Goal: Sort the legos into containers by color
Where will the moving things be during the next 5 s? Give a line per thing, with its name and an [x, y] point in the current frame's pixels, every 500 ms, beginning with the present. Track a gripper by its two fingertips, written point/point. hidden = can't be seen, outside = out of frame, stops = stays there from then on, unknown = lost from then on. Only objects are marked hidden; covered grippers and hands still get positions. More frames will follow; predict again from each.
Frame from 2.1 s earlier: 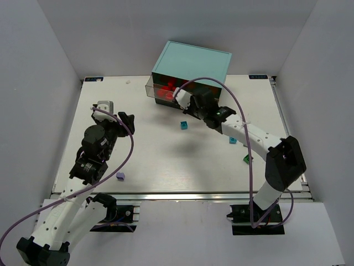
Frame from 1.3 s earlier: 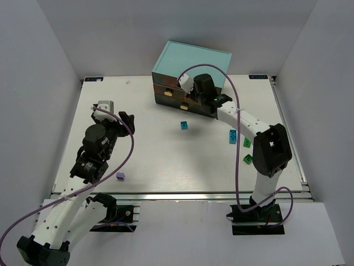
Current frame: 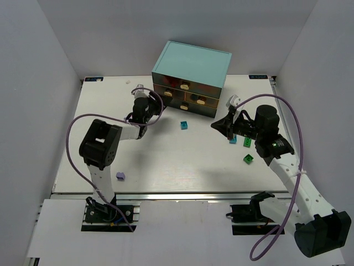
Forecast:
small clear drawer with gold knob: [169, 92] [170, 92] [171, 92] [171, 92] [171, 92] [171, 92] [171, 92] [170, 96] [168, 100] stops
robot's left gripper: [167, 103]/[172, 98] [170, 95]/[174, 90] [171, 95]/[175, 89] [165, 99]/[169, 93] [167, 95]/[168, 93] [167, 96]/[170, 90] [169, 94]/[171, 90] [166, 101]/[167, 97] [163, 107]/[165, 104] [157, 111]/[161, 103] [128, 111]/[142, 105]
robot's right gripper: [211, 124]/[211, 124] [211, 124]/[211, 124] [211, 124]/[211, 124] [211, 124]/[211, 124] [211, 124]/[211, 124] [211, 124]/[211, 124] [211, 124]/[211, 124] [211, 124]/[211, 124] [208, 128]/[211, 125] [208, 132]/[211, 125] [215, 132]/[220, 125]

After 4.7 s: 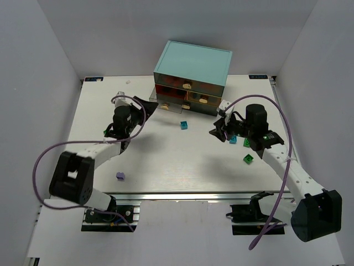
long blue lego brick: [233, 137] [233, 137] [233, 137] [233, 137] [233, 137] [210, 120] [183, 100] [172, 93] [172, 97] [173, 100] [173, 100]
robot's left gripper: [149, 112]/[156, 104] [117, 114]/[133, 110] [109, 119]/[128, 117] [108, 119]/[127, 118] [109, 119]/[127, 118] [110, 119]/[129, 118] [114, 120]/[132, 120] [115, 119]/[134, 120] stops
robot's right gripper: [209, 131]/[213, 124] [220, 137]/[231, 129] [228, 145]/[241, 140] [227, 138]/[239, 135] [229, 136]/[235, 135] [220, 137]/[224, 133] [181, 99]/[183, 92] [170, 93]/[174, 83] [179, 107]/[179, 107] [185, 132]/[191, 127] [179, 129]/[190, 123]

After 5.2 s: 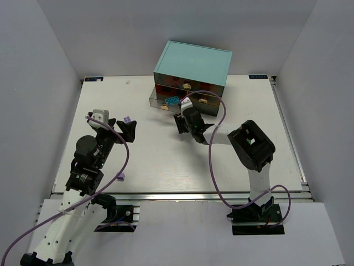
robot's left gripper: [116, 118]/[135, 121] [116, 118]/[135, 121] [116, 118]/[135, 121] [116, 118]/[134, 121] [115, 118]/[134, 120] [116, 118]/[135, 121] [123, 120]/[141, 123] [128, 124]/[144, 128] [140, 128]/[152, 128] [148, 131]/[148, 130] [158, 115]/[160, 114]
robot's right gripper: [179, 125]/[190, 120] [180, 123]/[187, 120] [181, 125]/[186, 123] [173, 134]/[175, 130] [165, 97]/[168, 92] [166, 99]/[173, 91] [181, 102]/[181, 102] [190, 138]/[190, 138] [192, 134]/[192, 134] [200, 130]/[200, 130] [214, 129]/[214, 129]

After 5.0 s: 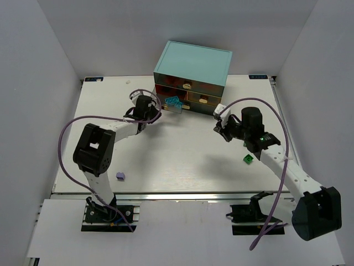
small clear drawer with gold knob: [167, 101] [171, 93] stops
small clear drawer with gold knob: [204, 99] [204, 99] [204, 99] [204, 99] [204, 99] [204, 99] [204, 99] [204, 99] [204, 101] [201, 108] [201, 108]
long blue lego brick: [173, 100] [177, 93] [177, 93] [177, 93] [177, 93] hidden hidden hidden hidden [177, 93] [177, 93]
square blue lego brick: [179, 105] [182, 95] [183, 95] [183, 95] [183, 95] hidden hidden hidden hidden [183, 95] [183, 95]
robot's left gripper: [159, 114]/[160, 113] [160, 106]/[168, 100] [163, 106]/[165, 105] [164, 106]/[172, 104] [190, 118]/[195, 116] [200, 108]/[206, 104] [198, 101]/[203, 95] [201, 101]/[205, 96] [201, 104]/[204, 100] [196, 116]/[200, 111] [187, 116]/[193, 111]
robot's right gripper: [214, 129]/[214, 129] [212, 128]/[212, 128] [213, 127]/[213, 127] [212, 124]/[218, 120] [224, 114]/[224, 114] [229, 111]/[229, 111] [232, 110]/[232, 110] [234, 109]/[234, 109] [235, 109]/[235, 109] [229, 113]/[235, 112] [229, 122]/[230, 120]

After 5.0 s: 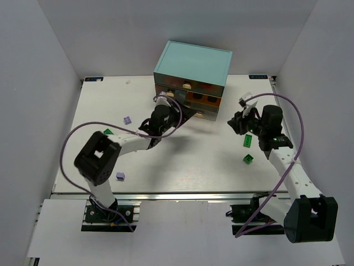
long green lego brick: [247, 141] [247, 141] [247, 141] [244, 138] [224, 122] [202, 99] [203, 106] stops
long green lego brick: [110, 134] [110, 134] hidden hidden hidden hidden hidden [110, 134] [110, 133] [119, 130] [164, 111]
robot's left gripper: [188, 117]/[195, 111] [142, 116]/[157, 113] [115, 124]/[133, 122] [112, 124]/[131, 122] [110, 125]/[129, 122] [111, 127]/[130, 125] [108, 132]/[126, 129] [102, 142]/[115, 133] [107, 135]/[117, 127] [116, 130]/[120, 127] [162, 111]/[166, 109]
robot's right gripper: [228, 121]/[231, 119] [231, 138]/[246, 131] [238, 142]/[253, 141] [244, 140]/[250, 140] [224, 127]/[228, 124] [200, 101]/[204, 96] [206, 103]/[210, 98] [211, 121]/[217, 115] [216, 123]/[224, 114] [223, 122]/[230, 115] [236, 115]/[236, 115]

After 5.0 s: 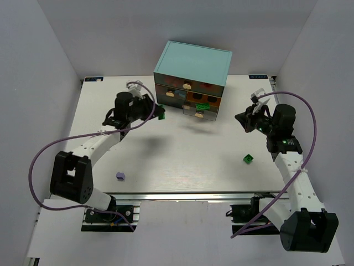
long green lego brick: [161, 112] [195, 99] [202, 96] [198, 102] [195, 101] [195, 101] [195, 101] [195, 101] [195, 101] [195, 101] hidden
robot's left gripper: [159, 111]/[163, 110] [192, 99]/[196, 97] [198, 94]/[202, 92] [192, 93]/[202, 88] [176, 85]/[176, 85] [129, 97]/[144, 98] [130, 98]/[145, 100] [131, 99]/[146, 101] [137, 102]/[152, 104] stops
robot's right gripper: [236, 115]/[236, 115] [240, 115]/[240, 115] [241, 115]/[241, 115] [239, 116]/[240, 116] [234, 142]/[239, 129] [243, 153]/[251, 140] [243, 161]/[253, 151] [242, 158]/[246, 154] [208, 108]/[211, 103] [200, 102]/[208, 95] [196, 108]/[196, 108]

